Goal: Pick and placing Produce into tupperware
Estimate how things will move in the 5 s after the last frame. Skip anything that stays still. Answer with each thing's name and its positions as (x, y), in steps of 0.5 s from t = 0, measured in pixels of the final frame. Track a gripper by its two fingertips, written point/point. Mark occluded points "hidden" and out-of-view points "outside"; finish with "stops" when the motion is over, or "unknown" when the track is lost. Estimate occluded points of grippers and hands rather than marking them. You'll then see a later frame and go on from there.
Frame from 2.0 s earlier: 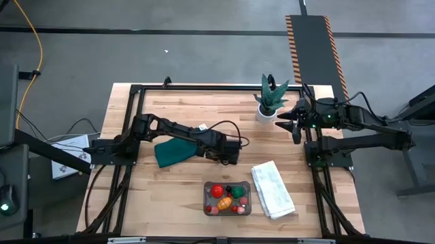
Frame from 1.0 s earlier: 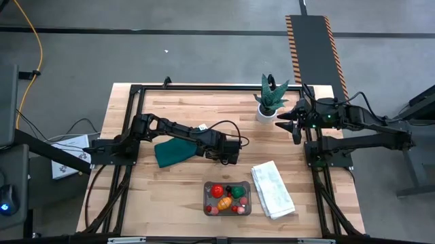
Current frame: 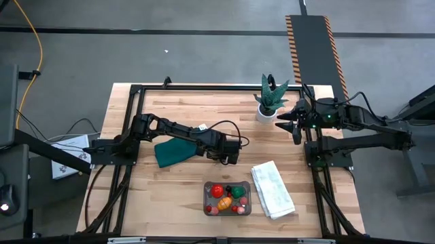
robot's left gripper: (218, 157)/(221, 158) (220, 158)/(223, 159) (225, 150)/(228, 152) (229, 155)/(231, 158) (223, 186)/(224, 190) (222, 191)/(224, 195) (222, 195)/(224, 198) (224, 199)/(226, 202) (224, 198)/(226, 201) (224, 197)/(227, 202) (224, 193)/(230, 202)

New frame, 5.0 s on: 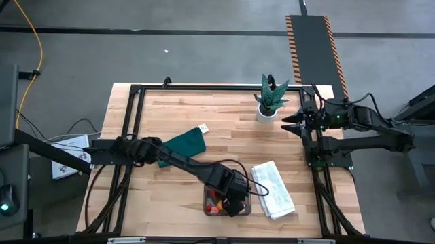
robot's left gripper: (224, 193)/(230, 202) (223, 174)/(229, 185) (213, 151)/(218, 163) (191, 121)/(196, 133) (171, 94)/(178, 108) (143, 95)/(146, 108) (141, 110)/(135, 125) (136, 111)/(130, 121) (138, 111)/(134, 122) (149, 125)/(142, 135) (156, 129)/(150, 138)
robot's right gripper: (280, 126)/(281, 121) (280, 126)/(281, 121) (279, 124)/(279, 119) (279, 116)/(281, 112) (280, 108)/(282, 105) (281, 104)/(284, 102) stops

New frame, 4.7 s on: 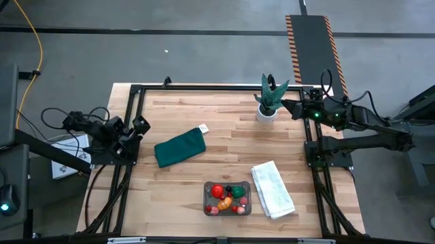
robot's left gripper: (150, 128)/(143, 137) (164, 128)/(162, 134) (165, 154)/(159, 163) (161, 168)/(152, 177) (164, 166)/(157, 176) (164, 167)/(157, 177) (164, 167)/(157, 177) (164, 166)/(156, 177) (172, 145)/(168, 156) (172, 136)/(171, 147) (172, 135)/(171, 145)
robot's right gripper: (281, 101)/(284, 100) (280, 102)/(284, 101) (280, 103)/(284, 102) (281, 102)/(284, 102) (281, 102)/(284, 102) (281, 104)/(285, 103) (281, 102)/(284, 101) (278, 104)/(280, 102) (276, 113)/(279, 110) (272, 133)/(271, 127) (279, 137)/(276, 131)

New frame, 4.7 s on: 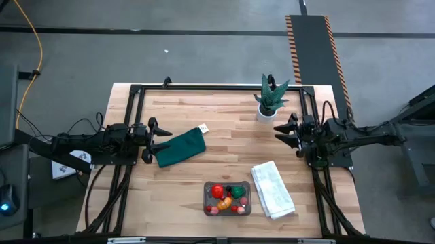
robot's right gripper: (274, 135)/(272, 129) (281, 138)/(279, 132) (280, 140)/(278, 133) (278, 144)/(276, 137) (279, 146)/(276, 139) (272, 151)/(271, 144) (270, 151)/(269, 144) stops

